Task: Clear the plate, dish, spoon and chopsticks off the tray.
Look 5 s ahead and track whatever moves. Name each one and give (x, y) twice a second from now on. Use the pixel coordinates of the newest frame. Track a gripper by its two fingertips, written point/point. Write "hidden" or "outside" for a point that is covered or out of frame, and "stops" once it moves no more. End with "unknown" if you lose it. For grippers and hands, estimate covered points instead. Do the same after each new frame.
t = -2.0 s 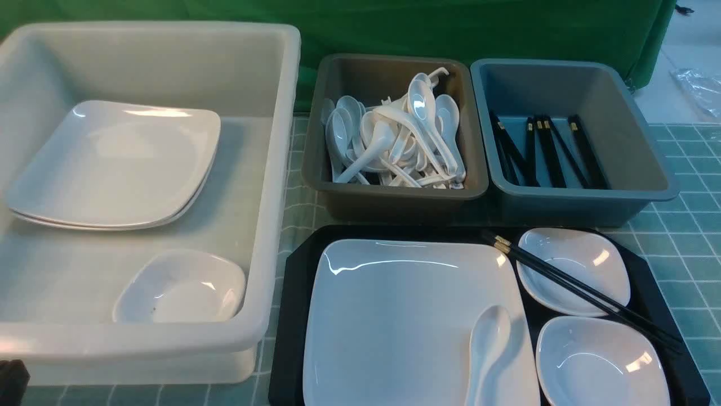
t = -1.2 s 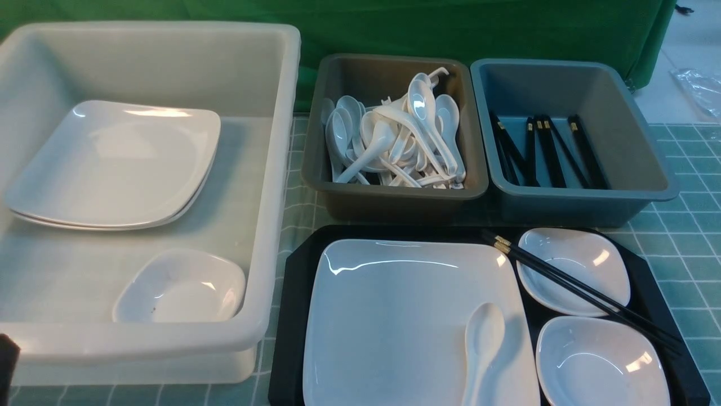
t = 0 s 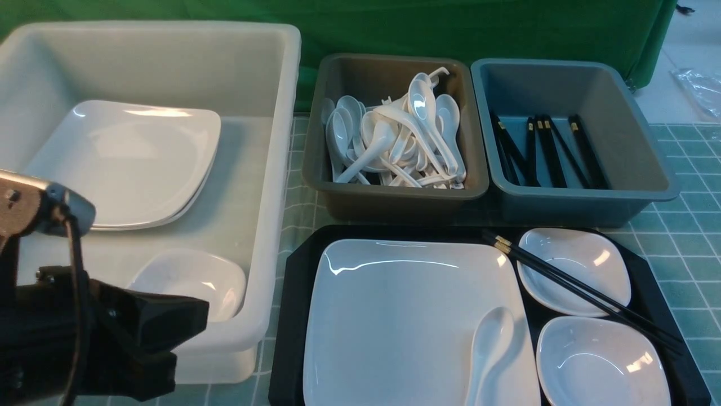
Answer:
pair of black chopsticks: (585, 291) (585, 291) (585, 291) (585, 289) (587, 259) (586, 182) (568, 109) (555, 152) stops
robot's left gripper: (195, 313)/(197, 314) (303, 327)/(305, 329) (291, 334)/(292, 337) (270, 337)/(271, 339) (269, 336)/(270, 339) (256, 192)/(258, 195) (261, 169)/(263, 171) (271, 214)/(272, 216) (274, 242)/(275, 245) (274, 249)/(276, 252) (265, 252)/(266, 254)
robot's right gripper: outside (704, 325)/(717, 321) (595, 287)/(611, 270) (557, 283)/(579, 264) (562, 290)/(567, 283) (560, 132)/(567, 126) (540, 98)/(570, 100) (606, 132)/(626, 126) outside/(605, 390) outside/(589, 395) outside/(592, 402)

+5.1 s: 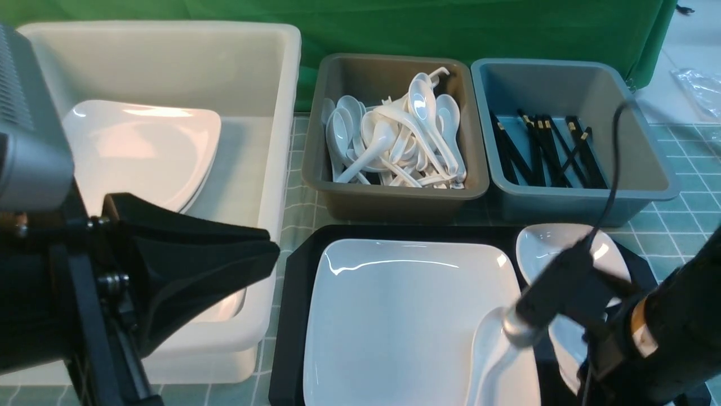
small white dish: (611, 350) (291, 133) (169, 212) (164, 253) (173, 282) stops
small white dish: (573, 266) (573, 266) (573, 266) (573, 266) (573, 266) hidden (573, 266) (573, 266) (563, 250) (533, 211) (203, 187)
robot's left gripper: (260, 251)/(262, 253) (15, 284)/(17, 286) outside outside outside outside (4, 340)/(6, 343) (77, 289)/(79, 292) (79, 290)/(81, 293) (72, 284)/(74, 287) outside
robot's right gripper: (590, 397)/(594, 391) (293, 184)/(296, 175) (144, 260)/(145, 253) (160, 286)/(161, 280) (162, 316)/(165, 297) (201, 297)/(210, 248) (411, 162)/(414, 157) (573, 327)/(595, 293) (546, 312)/(554, 295) (526, 251)/(529, 246) (147, 245)/(148, 237)

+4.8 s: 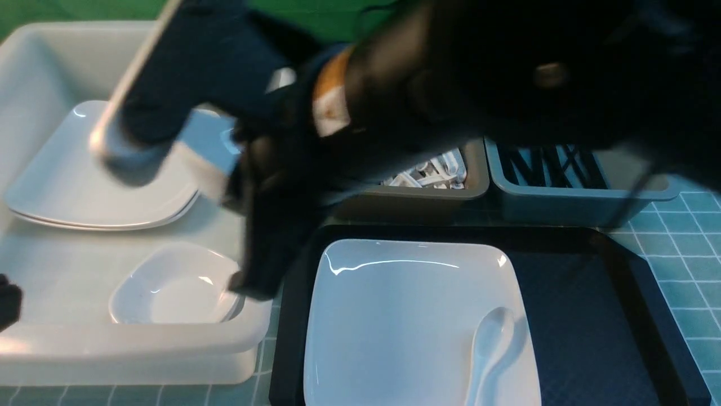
small white dish: (237, 156) (152, 235) (182, 257) (179, 266) (176, 275) (173, 284) stops
white soup spoon: (488, 358) (488, 358) (488, 358) (488, 358) (488, 358) (488, 358) (487, 347) (487, 337) (482, 253) (389, 115) (362, 94)
robot's left gripper: (6, 294)/(9, 296) outside outside outside (124, 360)/(126, 362) (349, 368)/(349, 369) (475, 385)/(494, 400) (455, 368)/(480, 394) (474, 271)/(484, 280) (374, 67)/(388, 71) (359, 96)/(373, 106)
robot's right gripper: (249, 201)/(252, 192) (139, 279)/(140, 272) (171, 294)/(172, 284) (179, 295)/(187, 250) (410, 142)/(414, 137) (714, 322)/outside outside outside stops

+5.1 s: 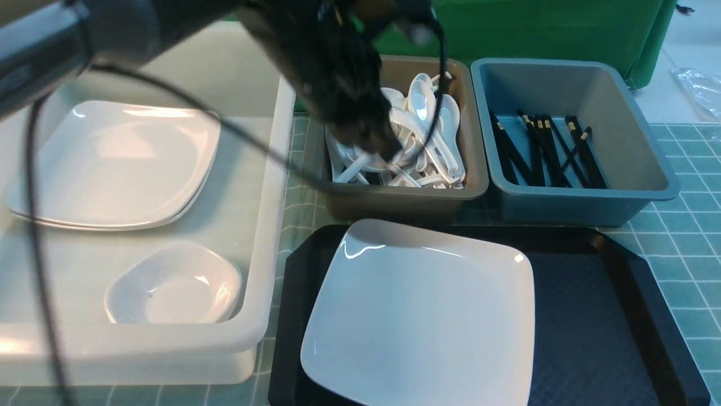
large white square plate: (422, 317) (422, 317) (433, 320) (446, 324) (460, 323) (475, 281) (426, 161) (183, 73) (143, 123) (118, 154) (116, 157)
robot's left gripper: (370, 137)/(374, 141) (339, 360)/(335, 384) (341, 353)/(322, 398) (343, 358)/(337, 375) (403, 387)/(403, 390) (418, 323)/(418, 328) (353, 196)/(353, 201) (120, 110)/(122, 114) (108, 176)/(110, 178) (133, 188)/(136, 192) (128, 177)/(157, 200)
robot's right gripper: outside outside outside outside outside outside outside (674, 124)/(676, 123) (635, 159)/(637, 157) (640, 178)/(642, 176) (631, 233)/(633, 231)

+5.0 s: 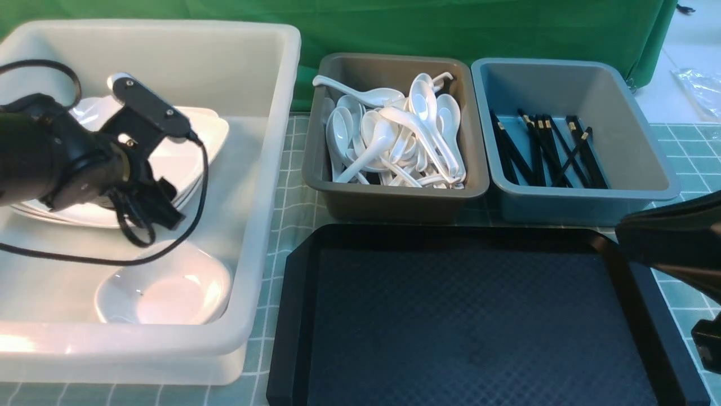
robot's left gripper: (128, 177)/(157, 200) (191, 149)/(197, 152) (229, 161)/(231, 162) (212, 164)/(213, 164) (207, 136)/(209, 136) (155, 128)/(157, 129) (77, 217)/(80, 218) (70, 226)/(73, 228) stops
robot's right gripper: (631, 233)/(633, 231) (627, 245)/(629, 243) (621, 286)/(623, 284) (616, 288)/(618, 285) (614, 280)/(617, 277) (656, 275)/(660, 271) (652, 276)/(658, 271) (708, 230)/(713, 229) outside outside outside

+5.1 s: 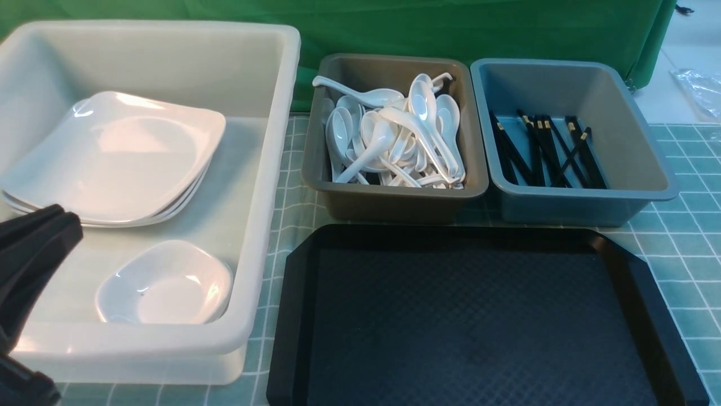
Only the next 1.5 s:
robot's left gripper: (66, 223)/(68, 224) outside outside/(2, 374) outside/(2, 374)

